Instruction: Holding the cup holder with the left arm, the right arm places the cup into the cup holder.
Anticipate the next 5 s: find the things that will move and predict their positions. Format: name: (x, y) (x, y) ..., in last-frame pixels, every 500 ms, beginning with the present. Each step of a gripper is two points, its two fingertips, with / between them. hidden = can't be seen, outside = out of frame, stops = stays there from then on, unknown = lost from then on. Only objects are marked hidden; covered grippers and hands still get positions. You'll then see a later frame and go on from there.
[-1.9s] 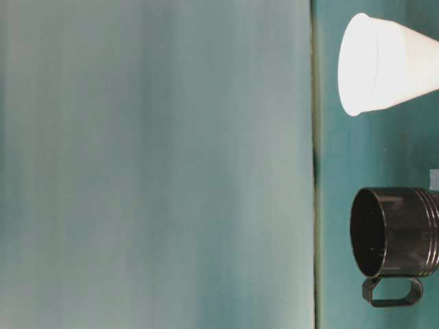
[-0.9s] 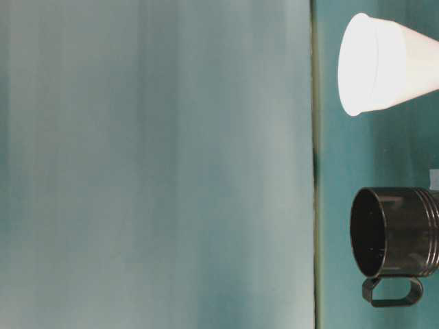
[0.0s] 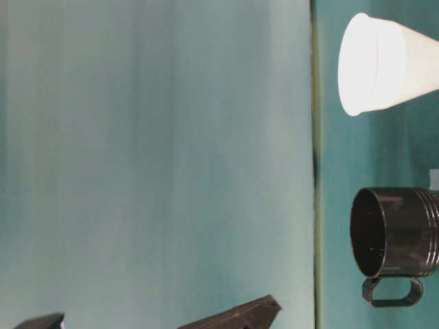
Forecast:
robot's left gripper: (254, 300)/(255, 301) (267, 284)/(268, 285) (285, 291)/(286, 291) (297, 274)/(298, 274) (310, 276)/(320, 284) (324, 272)/(360, 297) (373, 282)/(419, 308) (377, 280)/(423, 304) (385, 277)/(432, 299) (385, 272)/(431, 293) (387, 272)/(431, 292)
robot's right gripper: outside (283, 28)/(282, 27) (319, 46)/(318, 46) (323, 55)/(322, 55) (323, 70)/(314, 63) (328, 74)/(310, 59) (338, 74)/(319, 57) (369, 77)/(344, 59) (377, 78)/(351, 60) (382, 77)/(356, 59) (387, 75)/(360, 58)

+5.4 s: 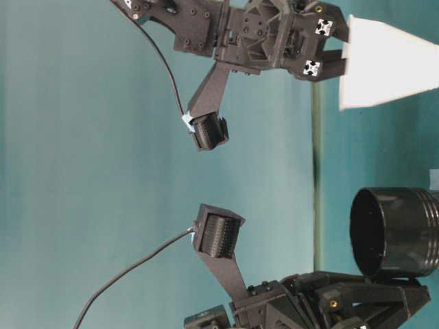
white paper cup: (389, 64) (387, 61) (376, 59) (319, 76) (253, 116) (258, 129) (288, 129) (294, 123) (300, 120) (320, 111) (343, 108)
black cup holder with handle: (401, 238) (398, 227) (392, 208) (384, 184) (371, 161) (356, 143) (346, 136) (342, 132) (346, 130) (363, 123) (383, 122)
robot's left gripper: (402, 281)/(415, 287) (401, 281)/(414, 287) (381, 249)/(392, 253) (376, 233)/(389, 237) (360, 208)/(371, 210) (347, 194)/(358, 195) (332, 189)/(343, 190) (329, 185)/(339, 186) (328, 185)/(338, 186) (338, 183)/(349, 184) (368, 178)/(379, 178)
robot's right gripper: (382, 67)/(371, 60) (380, 68)/(376, 65) (374, 58)/(373, 57) (301, 82)/(301, 81) (234, 115)/(234, 113) (243, 129)/(244, 128) (277, 131)/(277, 130) (285, 133)/(285, 121) (283, 145)/(284, 115) (239, 145)/(249, 116) (229, 143)/(240, 115)

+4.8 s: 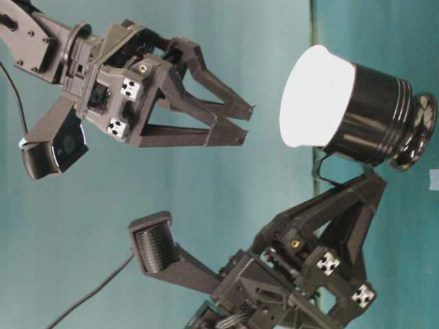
white paper cup: (333, 106) (357, 111) (366, 147) (366, 156) (368, 151) stops
black cup holder with handle: (374, 119) (396, 125) (405, 151) (405, 158) stops
robot's left gripper: (354, 180)/(366, 181) (381, 186)/(393, 186) (404, 206)/(416, 207) (411, 211)/(423, 212) (406, 211)/(430, 212) (393, 206)/(435, 206) (359, 206)/(394, 206) (326, 216)/(354, 218) (314, 224)/(339, 227) (312, 226)/(336, 231) (323, 238)/(342, 239)
robot's right gripper: (228, 144)/(240, 115) (243, 137)/(252, 109) (257, 145)/(264, 115) (264, 154)/(270, 123) (272, 151)/(277, 121) (275, 150)/(279, 120) (276, 149)/(280, 119) (274, 143)/(278, 115) (258, 116)/(264, 94) (229, 94)/(244, 78) (234, 81)/(248, 72)

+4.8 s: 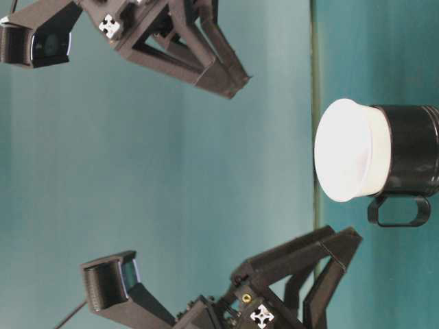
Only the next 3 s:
robot's left gripper: (314, 228)/(337, 232) (322, 240)/(340, 242) (320, 238)/(338, 240) (316, 235)/(333, 236) (316, 234)/(333, 235) (320, 235)/(338, 236) (321, 235)/(339, 236)
robot's right gripper: (220, 94)/(237, 82) (253, 69)/(263, 62) (268, 60)/(271, 56) (277, 55)/(277, 52) (278, 54)/(277, 52) (280, 52)/(280, 50) (281, 52)/(280, 50)

